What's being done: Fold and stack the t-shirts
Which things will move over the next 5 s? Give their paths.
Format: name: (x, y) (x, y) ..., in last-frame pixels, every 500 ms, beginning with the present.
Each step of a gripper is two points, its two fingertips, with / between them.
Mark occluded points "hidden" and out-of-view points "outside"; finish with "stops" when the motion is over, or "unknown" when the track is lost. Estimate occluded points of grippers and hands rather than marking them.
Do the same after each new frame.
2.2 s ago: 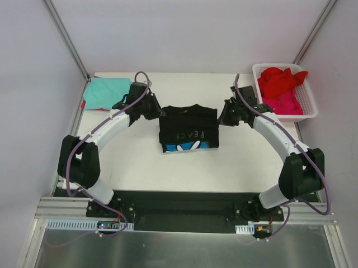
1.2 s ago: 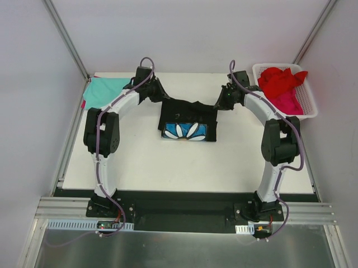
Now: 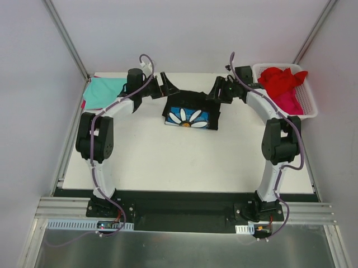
robot's left gripper: (167, 92)/(178, 89) (167, 111)/(179, 108) (172, 92)/(184, 89) (165, 111)/(179, 107) (160, 125)/(174, 122) (159, 120)/(171, 116) (168, 116)/(170, 114) (169, 117)/(171, 116) stops
robot's right gripper: (207, 99)/(215, 101) (203, 109)/(211, 111) (205, 90)/(211, 92) (206, 96)/(211, 99) (204, 95)/(209, 98) (204, 96)/(208, 99) (204, 95)/(209, 98) (203, 87)/(204, 88) (199, 101)/(199, 102) (204, 98)/(204, 98) (207, 98)/(207, 98)

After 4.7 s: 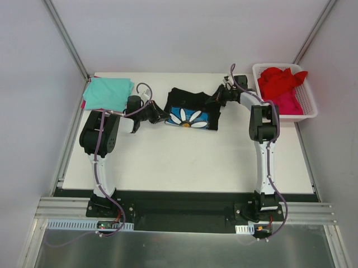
robot's left gripper: (171, 116)/(171, 115) (171, 116)/(171, 115) (172, 116)/(172, 116) (172, 117)/(173, 117) (172, 117)/(173, 117) (172, 118)/(173, 118) (172, 121)/(172, 121) (171, 124)/(171, 124) (169, 134)/(175, 130) (172, 116)/(181, 112) (170, 112)/(181, 109)
robot's right gripper: (205, 103)/(205, 103) (209, 96)/(209, 96) (203, 100)/(204, 102) (205, 109)/(205, 109) (205, 104)/(205, 104) (217, 95)/(217, 95) (219, 91)/(219, 91) (218, 110)/(219, 112) (217, 124)/(218, 126) (213, 118)/(214, 119) (209, 114)/(210, 114)

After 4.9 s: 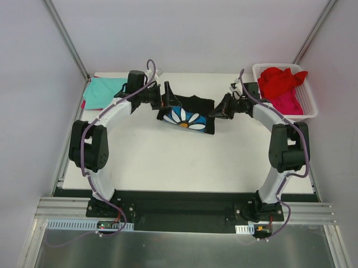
robot's left gripper: (171, 107)/(182, 104) (157, 127)/(171, 123) (145, 110)/(159, 104) (175, 116)/(185, 111) (176, 121)/(184, 115) (173, 121)/(181, 115) (171, 118)/(179, 112) (163, 121)/(174, 117) (155, 124)/(167, 119) (152, 118)/(161, 112) (164, 116)/(170, 109)
robot's right gripper: (209, 115)/(210, 115) (209, 115)/(210, 115) (210, 116)/(210, 116) (210, 116)/(210, 116) (197, 115)/(197, 115) (195, 133)/(195, 133) (191, 129)/(191, 129) (197, 124)/(199, 126) (214, 126)/(216, 128) (218, 121)/(220, 123) (218, 121)/(220, 124)

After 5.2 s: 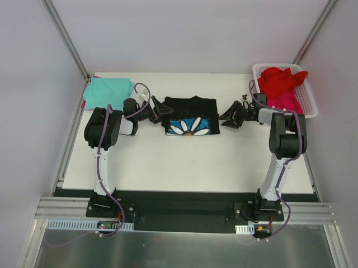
black t-shirt with daisy print: (191, 116) (193, 126) (194, 137) (196, 147) stops
robot's left gripper: (169, 116)/(173, 110) (172, 119)/(175, 113) (170, 132)/(175, 126) (171, 147)/(178, 141) (163, 137)/(174, 132) (171, 121)/(181, 116) (182, 121)/(189, 114) (192, 128)/(198, 120) (182, 134)/(192, 127) (173, 127)/(181, 119) (137, 107)/(151, 100)
robot's right gripper: (218, 119)/(222, 124) (218, 120)/(219, 123) (220, 137)/(220, 138) (218, 155)/(222, 158) (221, 139)/(229, 142) (216, 125)/(217, 126) (212, 131)/(212, 131) (212, 138)/(212, 138) (212, 141)/(212, 141) (215, 145)/(215, 145) (219, 134)/(222, 136)

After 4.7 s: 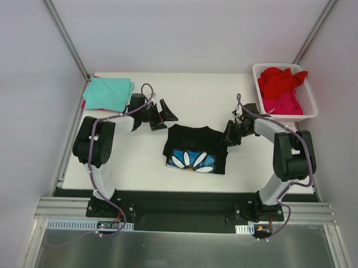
folded teal t-shirt: (108, 94) (108, 94) (108, 94) (109, 95) (111, 96) (120, 99) (152, 104) (161, 109) (162, 116) (159, 119) (158, 119)
folded magenta t-shirt: (104, 93) (104, 93) (104, 93) (105, 95) (107, 96) (115, 99) (147, 106) (156, 111) (157, 117) (153, 121) (150, 120)
robot's left gripper: (167, 125)/(177, 118) (116, 102)/(133, 95) (98, 95)/(114, 87) (100, 90)/(113, 80) (106, 97)/(114, 84) (116, 101)/(125, 88) (151, 108)/(163, 97) (158, 115)/(170, 104) (159, 120)/(171, 110) (153, 126)/(167, 117) (157, 136)/(173, 130)
robot's right gripper: (217, 145)/(219, 145) (218, 139)/(222, 141) (217, 143)/(221, 145) (217, 145)/(220, 147) (218, 144)/(221, 146) (218, 142)/(221, 143) (221, 145)/(224, 145) (222, 152)/(225, 153) (222, 154)/(225, 155) (221, 158)/(225, 159) (220, 159)/(223, 161)

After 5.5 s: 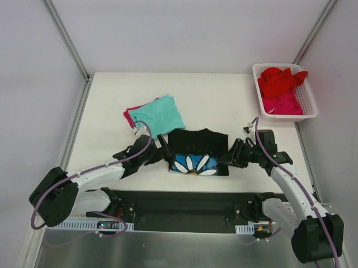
black t-shirt with daisy print: (197, 152) (197, 152) (199, 152) (201, 153) (202, 153) (201, 153) (201, 152) (200, 151) (198, 150) (198, 148) (197, 145)
robot's left gripper: (156, 156)/(172, 150) (164, 155)/(177, 148) (175, 156)/(184, 150) (179, 158)/(185, 154) (178, 158)/(182, 155) (179, 160)/(185, 156) (182, 159)/(184, 157) (182, 159)/(183, 157) (181, 159)/(183, 157) (181, 158)/(183, 157) (182, 148)/(183, 148)
robot's right gripper: (219, 160)/(223, 162) (221, 156)/(224, 158) (225, 162)/(228, 164) (229, 158)/(237, 162) (225, 153)/(231, 158) (222, 152)/(226, 156) (221, 151)/(225, 156) (220, 146)/(225, 151) (214, 141)/(218, 147) (212, 147)/(212, 147) (212, 138)/(213, 138)

